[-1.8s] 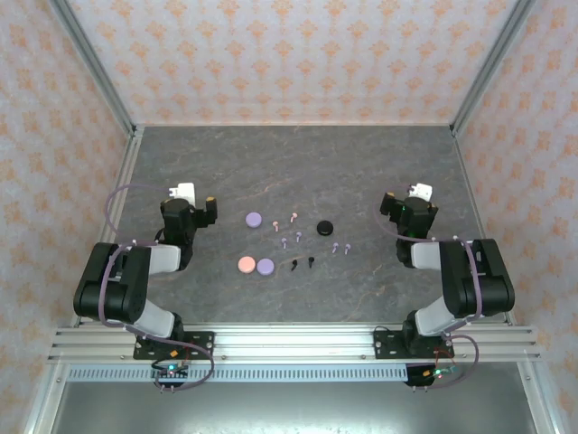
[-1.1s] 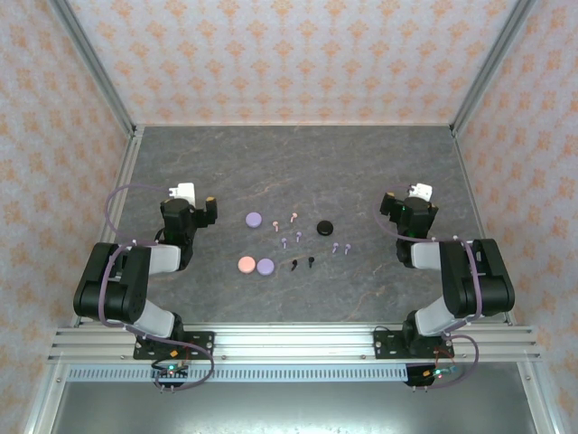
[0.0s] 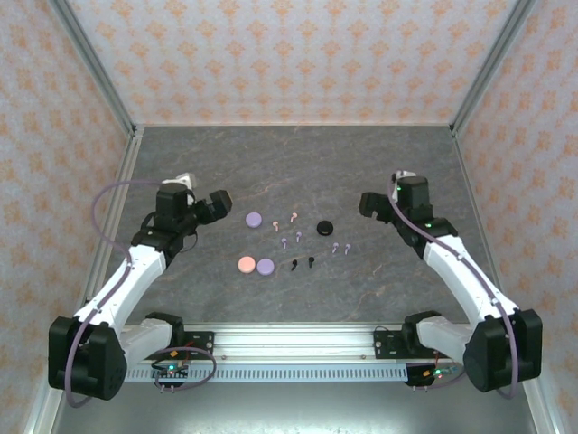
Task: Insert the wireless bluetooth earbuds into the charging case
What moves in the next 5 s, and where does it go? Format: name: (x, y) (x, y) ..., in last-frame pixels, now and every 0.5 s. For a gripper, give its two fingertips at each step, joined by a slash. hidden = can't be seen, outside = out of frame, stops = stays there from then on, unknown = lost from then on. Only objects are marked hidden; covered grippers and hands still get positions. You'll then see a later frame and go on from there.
black round charging case: (325, 228) hidden hidden hidden hidden (316, 203) hidden hidden hidden hidden (299, 200)
robot's left gripper: (197, 206)/(225, 197) (217, 213)/(242, 202) (216, 213)/(241, 201) (216, 213)/(241, 202) (220, 211)/(244, 202) (247, 201)/(266, 199) (277, 201)/(291, 202) (295, 204)/(304, 205) (301, 206)/(307, 207) (303, 205)/(306, 206) (293, 204)/(296, 206)
robot's right gripper: (367, 199)/(399, 204) (321, 229)/(348, 222) (317, 231)/(336, 225) (317, 231)/(332, 226) (320, 224)/(332, 219) (309, 206)/(320, 195) (302, 206)/(311, 192) (301, 208)/(309, 194) (300, 210)/(308, 196) (297, 219)/(311, 194) (309, 220)/(330, 194)

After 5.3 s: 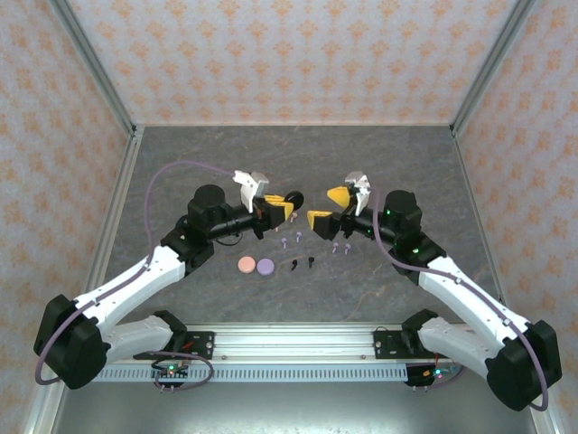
black round charging case: (294, 200) (294, 200) (294, 200) (294, 199) (293, 201) (285, 209) (277, 217) stops
robot's left gripper: (289, 203)/(291, 205) (289, 203)/(291, 206) (289, 203)/(291, 205) (291, 205)/(293, 207) (290, 204)/(292, 207) (277, 216)/(279, 220) (269, 227)/(271, 230) stops
robot's right gripper: (310, 213)/(328, 194) (304, 199)/(320, 186) (301, 191)/(316, 180) (298, 185)/(314, 176) (298, 183)/(315, 175) (320, 198)/(339, 198) (307, 246)/(321, 247) (304, 258)/(317, 258) (307, 259)/(316, 259) (310, 256)/(315, 256) (312, 209)/(317, 209)

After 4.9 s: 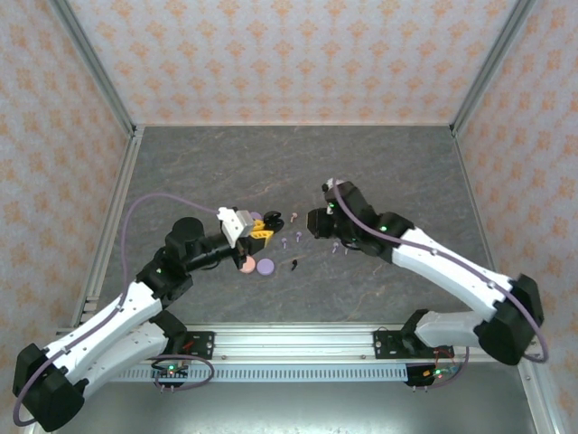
black round charging case: (274, 222) (278, 212) stops
robot's left gripper: (269, 228)/(271, 231) (275, 218)/(277, 221) stops
robot's right gripper: (311, 219)/(317, 219) (294, 203)/(299, 202) (289, 200)/(294, 199) (286, 201)/(291, 200) (283, 202)/(289, 201) (282, 204)/(288, 202) (283, 205)/(289, 203) (285, 203)/(291, 202) (287, 203)/(293, 201) (285, 204)/(291, 202) (282, 205)/(289, 203)

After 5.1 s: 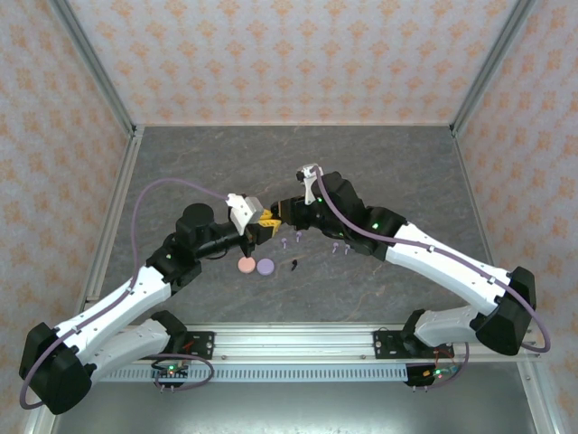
robot's right gripper: (282, 205)/(289, 203) (280, 204)/(290, 201) (296, 192)/(312, 189) (295, 197)/(310, 194) (287, 193)/(302, 190) (285, 195)/(299, 193) (289, 194)/(303, 191) (281, 197)/(290, 194) (274, 201)/(283, 198) stops

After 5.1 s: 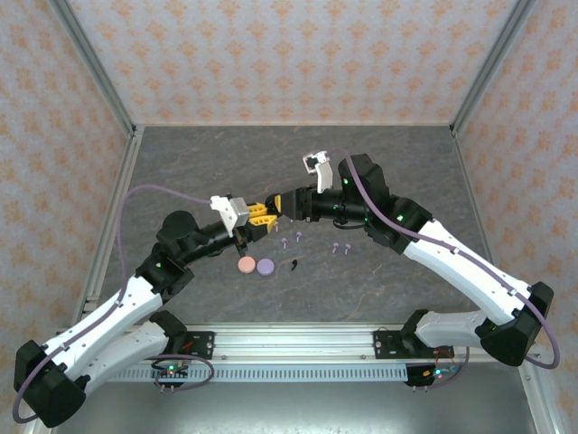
black round charging case: (275, 204) (276, 204) (276, 203) (276, 203) (276, 203) (276, 203) (273, 206) (266, 211) (259, 216) stops
robot's left gripper: (272, 211)/(274, 214) (273, 211)/(275, 214) (273, 210)/(275, 214) (273, 210)/(275, 214) (273, 210)/(275, 214) (273, 210)/(275, 214) (273, 210)/(275, 214) (272, 210)/(274, 213) (258, 220)/(260, 223) (252, 224)/(255, 227) (252, 225)/(255, 228)
robot's right gripper: (276, 200)/(285, 197) (277, 201)/(286, 197) (277, 201)/(287, 197) (279, 203)/(289, 199) (283, 199)/(293, 194) (277, 202)/(286, 198) (276, 203)/(285, 199) (290, 196)/(301, 192) (313, 224)/(325, 224) (296, 256)/(306, 256) (289, 260)/(298, 260)

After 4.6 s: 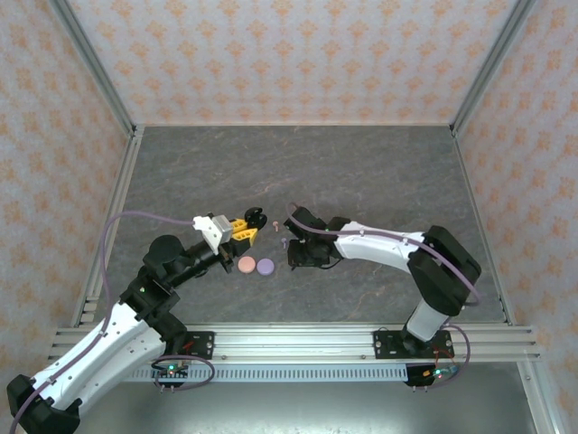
black round charging case: (256, 219) (256, 219) (256, 219) (261, 220) (271, 222) (274, 221) (275, 219) (275, 219) (276, 218) (276, 218) hidden
robot's left gripper: (252, 225)/(255, 228) (252, 225)/(255, 228) (252, 225)/(255, 228) (256, 226)/(259, 229) (268, 227)/(270, 230) (273, 225)/(275, 228) stops
robot's right gripper: (294, 259)/(304, 259) (288, 260)/(298, 260) (291, 261)/(297, 261) (296, 250)/(300, 250) (300, 207)/(303, 205) (279, 211)/(282, 208) (277, 211)/(280, 207) (275, 210)/(278, 207) (274, 213)/(277, 209) (274, 215)/(278, 210) (270, 212)/(279, 201)

